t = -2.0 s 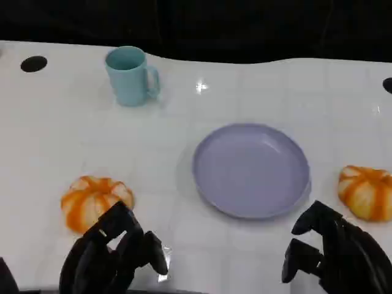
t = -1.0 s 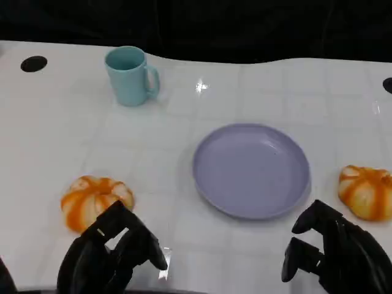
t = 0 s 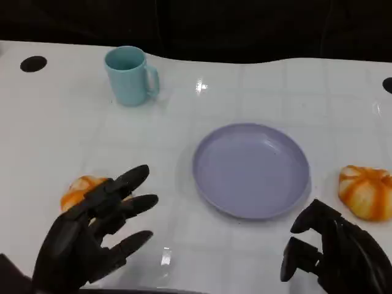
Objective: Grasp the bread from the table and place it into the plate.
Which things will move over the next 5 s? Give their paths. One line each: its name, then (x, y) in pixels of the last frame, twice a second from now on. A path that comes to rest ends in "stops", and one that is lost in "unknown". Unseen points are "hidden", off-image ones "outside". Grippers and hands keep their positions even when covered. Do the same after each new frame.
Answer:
left robot hand: (152, 233) (153, 237) (138, 237) (122, 234) (111, 235) (104, 233) (101, 230) (99, 227) (100, 225) (100, 225) (107, 223)

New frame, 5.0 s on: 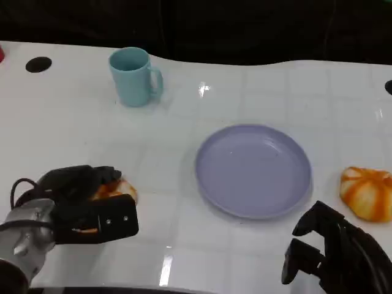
orange-striped bread bun: (102, 205) (101, 205) (102, 203) (105, 198) (121, 173) (133, 159) (167, 148) (202, 137) (225, 140) (239, 144) (239, 152)
left robot hand: (107, 223) (113, 219) (116, 217) (119, 211) (135, 195) (147, 184) (179, 173) (210, 162) (232, 163) (244, 167) (244, 176)

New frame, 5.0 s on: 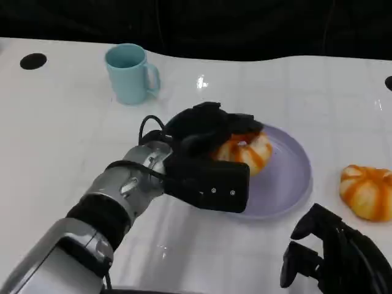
orange-striped bread bun: (239, 152) (243, 174) stops
left robot hand: (244, 176) (243, 179) (236, 181) (228, 183) (217, 195) (205, 208) (186, 214) (172, 226) (159, 233) (151, 230) (145, 228)

